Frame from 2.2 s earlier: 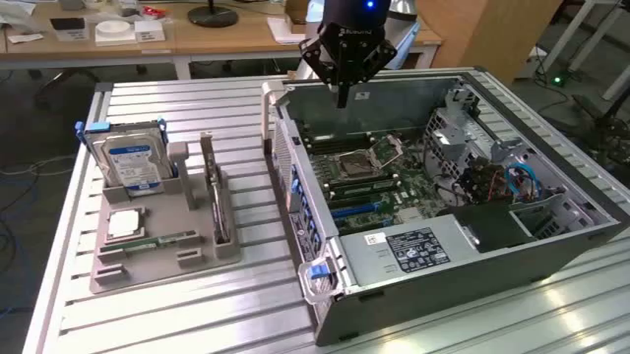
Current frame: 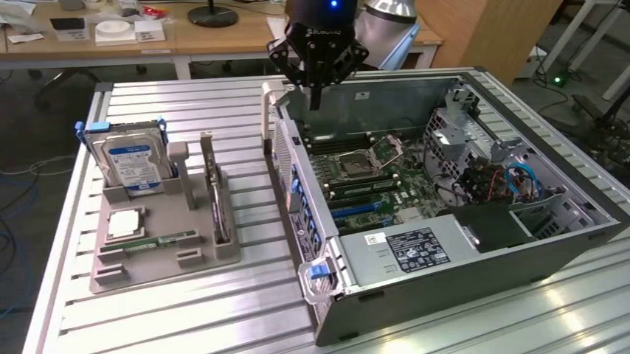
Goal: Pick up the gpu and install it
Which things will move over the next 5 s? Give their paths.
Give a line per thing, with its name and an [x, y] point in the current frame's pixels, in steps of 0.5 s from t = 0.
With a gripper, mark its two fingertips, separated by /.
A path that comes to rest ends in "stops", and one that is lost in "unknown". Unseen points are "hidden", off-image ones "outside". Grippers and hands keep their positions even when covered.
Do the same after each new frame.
gripper: [313, 106]/[312, 106] [307, 106]/[306, 106] [300, 107]/[300, 107] [294, 107]/[293, 107] [288, 108]/[287, 108] [281, 108]/[281, 108] [275, 109]/[275, 109] [267, 110]/[267, 110] [255, 111]/[254, 111] [240, 112]/[240, 112] [224, 114]/[223, 114]

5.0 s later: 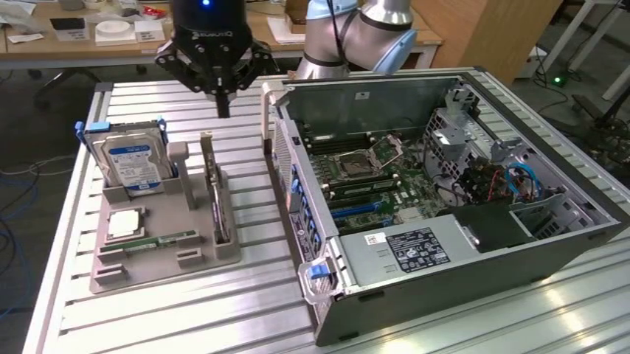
gripper: [224, 114]/[223, 114] [206, 116]/[205, 116] [191, 117]/[191, 117] [191, 117]/[191, 117] [191, 117]/[191, 117] [191, 117]/[191, 117] [198, 117]/[184, 118] [206, 116]/[175, 117] [210, 114]/[170, 117] stops

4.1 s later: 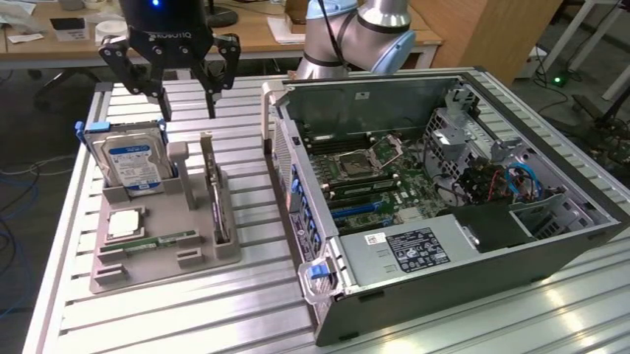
gripper: [210, 114]/[170, 117] [210, 115]/[170, 117] [212, 115]/[171, 120] [213, 120]/[174, 125] [214, 126]/[175, 132] [215, 132]/[177, 138] [216, 138]/[178, 143] [217, 144]/[178, 150] [220, 148]/[177, 154] [221, 155]/[179, 161] [222, 163]/[181, 170]

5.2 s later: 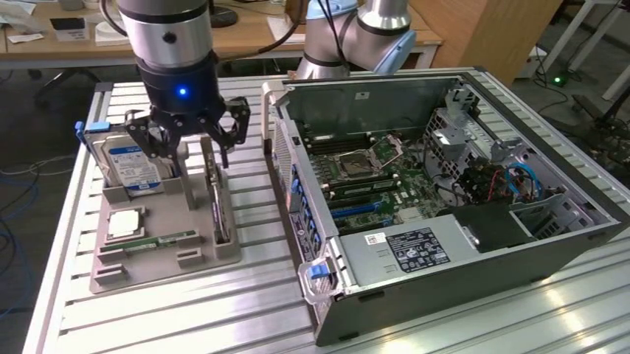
gripper: [223, 165]/[182, 172] [226, 169]/[185, 176] [228, 173]/[188, 180] [230, 178]/[190, 185] [231, 182]/[192, 189] [233, 185]/[195, 192] [233, 187]/[196, 194] [233, 188]/[196, 195] [232, 192]/[196, 198] [232, 196]/[196, 202] [232, 199]/[196, 206]

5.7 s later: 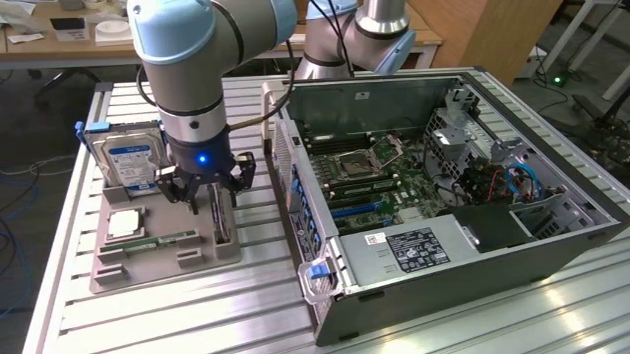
gripper: [232, 204]/[197, 210] [232, 204]/[197, 210] [232, 204]/[197, 210] [232, 204]/[198, 210] [229, 206]/[203, 211] [229, 206]/[204, 211] [227, 207]/[206, 211] [226, 208]/[210, 211] stops

